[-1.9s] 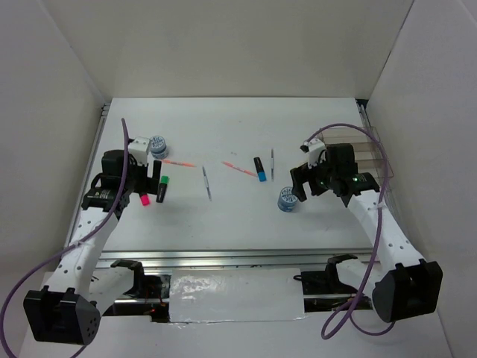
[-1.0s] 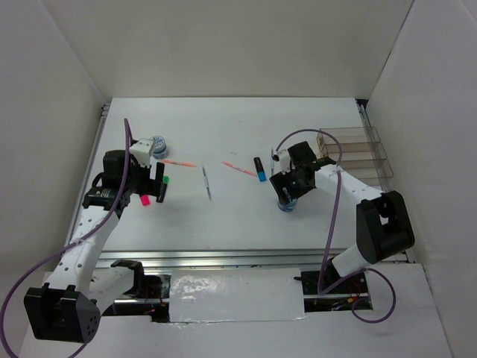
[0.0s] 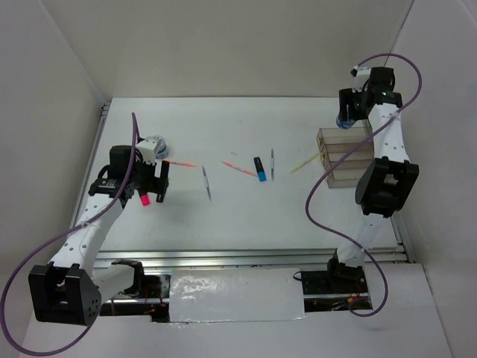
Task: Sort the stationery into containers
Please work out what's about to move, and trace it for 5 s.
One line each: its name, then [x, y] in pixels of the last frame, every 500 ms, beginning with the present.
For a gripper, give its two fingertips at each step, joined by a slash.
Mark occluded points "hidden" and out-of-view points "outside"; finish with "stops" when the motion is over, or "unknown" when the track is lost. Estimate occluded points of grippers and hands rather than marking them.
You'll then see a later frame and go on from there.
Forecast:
blue round jar with patterned lid: [345, 119] [337, 123] [334, 128] [334, 130] [334, 130] [333, 131] [334, 131] [334, 131] [335, 134] stops
robot's left gripper: [144, 177]/[168, 183] [146, 178]/[169, 184] [147, 178]/[170, 184] [148, 179]/[171, 184] [149, 179]/[171, 184] [149, 179]/[171, 185] [149, 180]/[172, 185] [149, 180]/[172, 185] [150, 181]/[173, 186] [139, 163]/[163, 166] [134, 134]/[157, 136]
robot's right gripper: [339, 118]/[356, 115] [331, 122]/[347, 120] [328, 128]/[344, 126] [328, 129]/[343, 126] [328, 130]/[343, 127] [328, 131]/[343, 128] [329, 131]/[345, 128] [330, 132]/[345, 129] [327, 136]/[344, 133] [325, 128]/[345, 125] [321, 135]/[342, 133]

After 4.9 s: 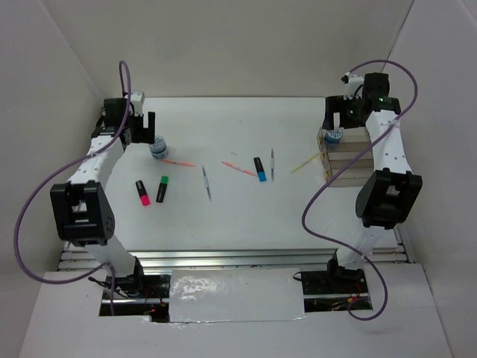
blue round jar with patterned lid: [158, 147] [158, 147] [160, 148] [190, 136] [235, 181] [254, 207] [256, 210] stops
robot's left gripper: [129, 133]/[153, 135] [145, 137]/[165, 139] [153, 143]/[169, 146] [164, 121]/[180, 127] [242, 173]/[251, 187] [254, 200]/[263, 214] [251, 188]/[264, 207] [176, 146]/[197, 151] [173, 154]/[193, 158] stops
robot's right gripper: [323, 127]/[345, 124] [318, 145]/[340, 144] [318, 144]/[340, 142] [321, 145]/[343, 141] [329, 161]/[351, 153] [330, 172]/[352, 163] [320, 176]/[342, 170] [271, 190]/[290, 179] [252, 204]/[270, 190] [246, 211]/[263, 196] [246, 212]/[263, 197]

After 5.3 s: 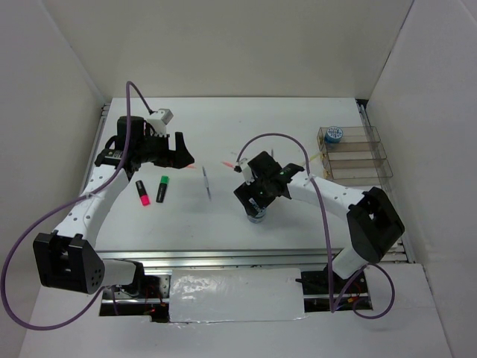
blue round jar with patterned lid: [256, 210] [270, 194] [309, 159] [356, 124] [357, 127] [357, 128] [356, 129] [355, 131] [354, 132] stops
robot's left gripper: [174, 156]/[193, 159] [174, 157]/[194, 160] [175, 151]/[194, 154] [177, 143]/[196, 146] [176, 141]/[195, 144] [175, 145]/[194, 147] [174, 146]/[193, 148] [175, 146]/[193, 148] [175, 147]/[194, 148] [175, 147]/[194, 148] [159, 146]/[180, 147]
robot's right gripper: [248, 213]/[263, 199] [252, 211]/[265, 200] [309, 142]/[327, 137] [349, 120]/[367, 119] [349, 125]/[366, 125] [352, 120]/[369, 121] [350, 121]/[367, 122] [348, 126]/[364, 126] [346, 129]/[363, 129] [343, 131]/[364, 131] [337, 115]/[359, 113]

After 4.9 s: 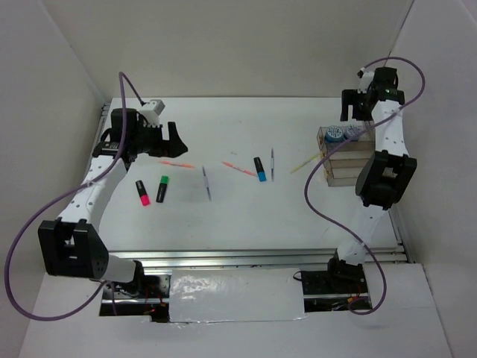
black highlighter with pink cap: [142, 192] [142, 192] [142, 192] [142, 190] [188, 178] [207, 192] [218, 208] [224, 216] [224, 216] hidden hidden
robot's left gripper: [167, 146]/[187, 148] [130, 175]/[149, 171] [132, 194]/[145, 190] [139, 194]/[146, 192] [186, 179]/[191, 179] [213, 207]/[217, 209] [219, 218]/[223, 220] [222, 217]/[226, 220] [223, 217]/[227, 220] [209, 188]/[221, 194] [211, 186]/[223, 193]
robot's right gripper: [341, 119]/[362, 119] [308, 152]/[326, 149] [299, 165]/[315, 161] [295, 169]/[310, 159] [277, 178]/[286, 158] [247, 195]/[246, 180] [238, 213]/[232, 200] [232, 216]/[226, 205] [230, 211]/[230, 211] [305, 179]/[305, 176] [357, 169]/[356, 167]

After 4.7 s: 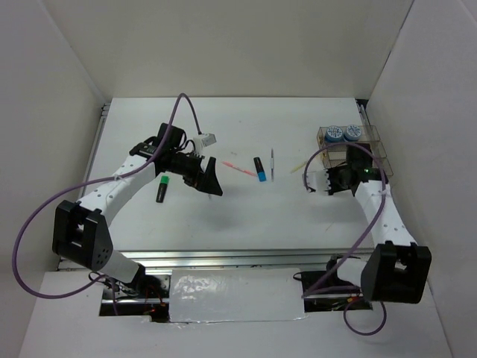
black highlighter with green cap: [162, 189] [162, 189] [162, 189] [162, 189] [162, 189] [162, 189] [165, 187] [182, 139] [201, 135] [221, 135] [297, 148]
robot's left gripper: [210, 187]/[223, 193] [210, 186]/[223, 193] [196, 180]/[212, 184] [164, 177]/[185, 177] [150, 189]/[166, 189] [154, 188]/[168, 188] [162, 182]/[170, 181] [179, 130]/[186, 127] [194, 134]/[200, 130] [193, 135]/[204, 127] [181, 140]/[199, 133]
robot's right gripper: [338, 177]/[338, 174] [359, 172]/[359, 169] [359, 170]/[359, 168] [361, 169]/[360, 158] [338, 145]/[340, 134] [312, 154]/[317, 143] [287, 161]/[299, 143] [233, 155]/[245, 141] [194, 146]/[208, 138] [199, 140]/[201, 139] [313, 144]/[314, 142]

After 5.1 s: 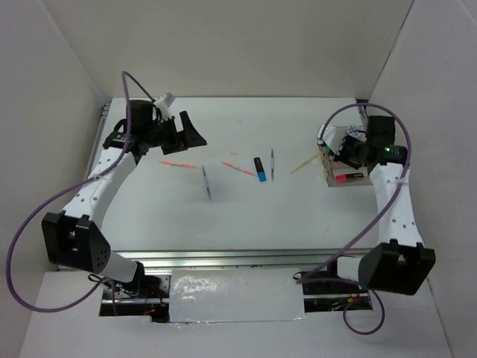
black highlighter with green cap: [338, 157] [349, 167] hidden [357, 171] hidden hidden [357, 171] stops
black highlighter with blue cap: [259, 169] [259, 169] [259, 169] [259, 169] [259, 169] [259, 169] [259, 169] [261, 169] [261, 168] [325, 149] [367, 158]
robot's left gripper: [188, 147]/[206, 142] [192, 157]/[211, 154] [192, 158]/[211, 155] [188, 157]/[208, 153] [175, 154]/[197, 150] [170, 159]/[192, 154] [170, 161]/[192, 156] [171, 162]/[193, 157] [172, 164]/[194, 158] [171, 159]/[193, 154] [172, 157]/[193, 151]
robot's right gripper: [341, 156]/[342, 153] [365, 169]/[365, 166] [362, 170]/[362, 162] [343, 148]/[345, 138] [269, 147]/[276, 143] [249, 159]/[262, 154] [252, 167]/[263, 162] [256, 169]/[264, 165] [257, 169]/[262, 167] [315, 129]/[322, 131] [368, 156]/[372, 161]

